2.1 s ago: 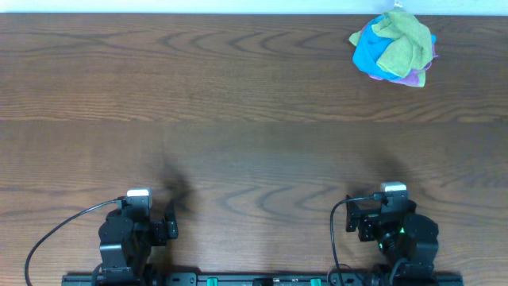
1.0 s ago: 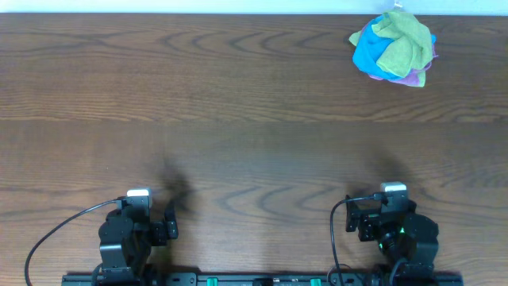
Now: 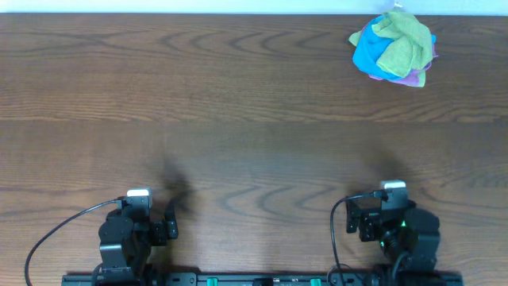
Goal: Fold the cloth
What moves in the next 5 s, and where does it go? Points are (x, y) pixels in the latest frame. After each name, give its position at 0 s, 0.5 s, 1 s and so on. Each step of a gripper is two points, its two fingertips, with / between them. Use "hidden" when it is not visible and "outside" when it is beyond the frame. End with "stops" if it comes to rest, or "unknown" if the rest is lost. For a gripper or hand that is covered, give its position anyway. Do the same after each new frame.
robot's right gripper: (347, 199)/(387, 195) (372, 146)/(416, 148) (388, 70)/(430, 78) (391, 28)/(431, 36) (385, 28)/(419, 40) (394, 22)/(428, 37) (400, 42)/(411, 46) (413, 36)/(415, 36) (414, 33)/(425, 36) (403, 31)/(432, 40) (409, 38)/(416, 41)

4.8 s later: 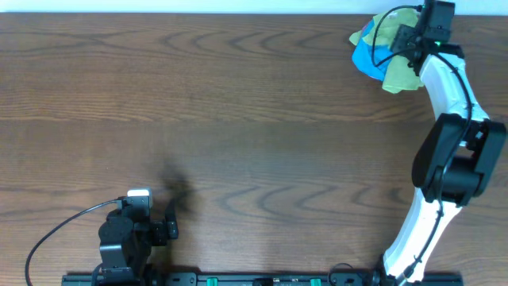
green cloth: (402, 51) (402, 51) (426, 50) (405, 81) (355, 133) (312, 172) (295, 156) (278, 140) (265, 128) stops
robot's left gripper: (134, 203)/(173, 204) (134, 203)/(173, 204) (134, 203)/(173, 204) (134, 203)/(173, 203) (134, 203)/(173, 203) (134, 203)/(173, 203) (134, 204)/(173, 203) (146, 208)/(179, 199) (159, 195)/(189, 182) (204, 148)/(235, 138) (209, 143)/(239, 131)
robot's right gripper: (402, 38)/(422, 44) (412, 41)/(412, 41) (446, 16)/(446, 16) (399, 81)/(399, 81) (338, 132)/(338, 132) (301, 164)/(301, 164) (255, 109)/(285, 94) (266, 118)/(303, 107) (283, 138)/(316, 134) (282, 153)/(306, 150) (281, 145)/(302, 143)

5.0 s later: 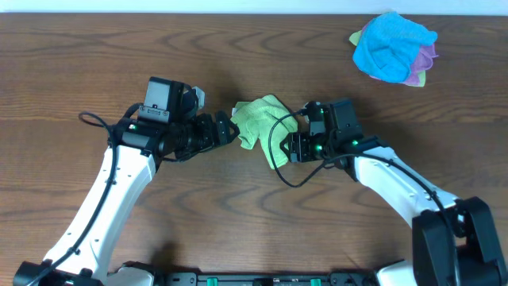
green cloth: (265, 128) (266, 128) (267, 127) (271, 127) (273, 126) (274, 126) (274, 126) (274, 126) (275, 126) (274, 124) (274, 114)
robot's left gripper: (209, 143)/(239, 131) (208, 144)/(238, 131) (203, 150)/(233, 135) (219, 152)/(243, 129) (234, 155)/(257, 129) (233, 152)/(255, 125) (240, 159)/(258, 133) (240, 152)/(258, 127) (253, 140)/(254, 139) (240, 125)/(240, 124) (225, 102)/(226, 102)
robot's right gripper: (281, 145)/(302, 143) (288, 144)/(290, 144) (284, 140)/(284, 140) (295, 132)/(295, 132) (302, 132)/(302, 132) (305, 130)/(305, 130) (305, 131)/(305, 131) (305, 131)/(305, 131) (304, 131)/(304, 131) (306, 131)/(306, 131) (313, 125)/(313, 125)

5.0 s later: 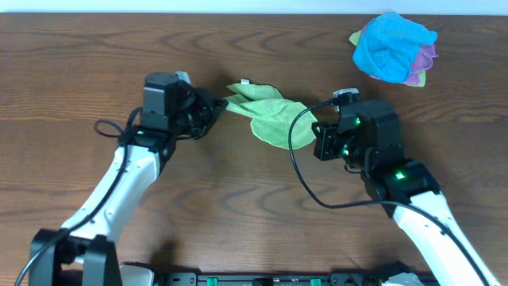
green cloth: (274, 114) (273, 116) (280, 149) (298, 176) (321, 197) (321, 193) (317, 184) stops
robot's left gripper: (225, 102)/(226, 102) (219, 98)/(220, 98) (207, 127)/(208, 127) (197, 159)/(198, 158) (202, 182)/(219, 160) (229, 188)/(237, 161) (260, 175)/(265, 148) (272, 184)/(276, 155) (276, 185)/(281, 156) (286, 181)/(291, 159) (289, 186)/(295, 161)
robot's right gripper: (313, 125)/(313, 125) (321, 125)/(321, 125) (333, 151)/(333, 151) (347, 187)/(347, 187) (340, 170)/(340, 170) (328, 140)/(328, 140) (318, 141)/(318, 141) stops

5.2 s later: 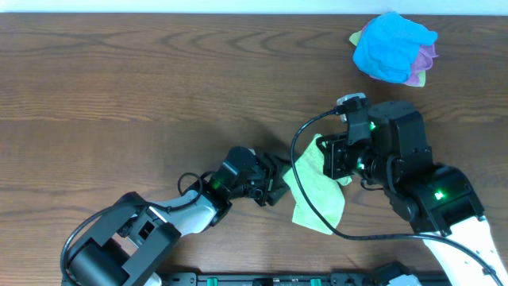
green cloth: (317, 184) (320, 184) (292, 175) (268, 168) (269, 186) (274, 193) (269, 175) (266, 151) (264, 131) stops
robot's left gripper: (291, 184)/(296, 165) (294, 175)/(294, 174) (272, 142)/(272, 142) (250, 150)/(250, 150) (243, 168)/(243, 167) (234, 161)/(234, 161) (231, 140)/(232, 139) (230, 104)/(230, 103) (231, 79)/(231, 79) (211, 81)/(228, 66) (194, 82)/(216, 64)
robot's right gripper: (317, 142)/(317, 142) (316, 142)/(316, 142) (311, 149)/(311, 149) (295, 176)/(295, 176) (302, 186)/(302, 186) (312, 177)/(312, 177) (293, 132)/(293, 132) (293, 90)/(293, 90) (290, 73)/(290, 73) (276, 62)/(305, 59) (280, 75)/(319, 70)

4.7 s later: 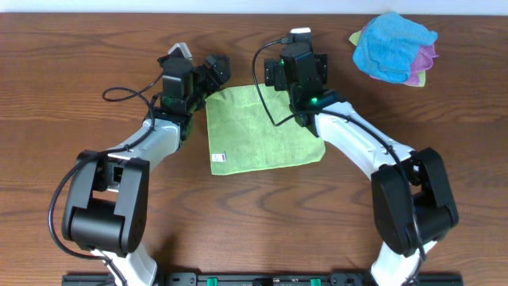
green cloth: (264, 128) (264, 127) (264, 127) (264, 127) (266, 125) (268, 122) (270, 114) stops
robot's left gripper: (204, 75)/(226, 58) (192, 96)/(214, 77) (200, 106)/(221, 86) (203, 107)/(223, 86) (205, 107)/(224, 86) (206, 108)/(226, 86) (209, 108)/(228, 87) (200, 111)/(215, 87) (197, 147)/(212, 119) (210, 173)/(220, 145) (224, 172)/(236, 148)
robot's right gripper: (273, 60)/(311, 57) (286, 73)/(322, 69) (291, 87)/(323, 80) (290, 89)/(316, 80) (294, 68)/(301, 66) (292, 67)/(307, 63) (290, 52)/(312, 50) (286, 66)/(321, 66) (307, 101)/(342, 108) (309, 121)/(339, 133) (308, 126)/(337, 139)

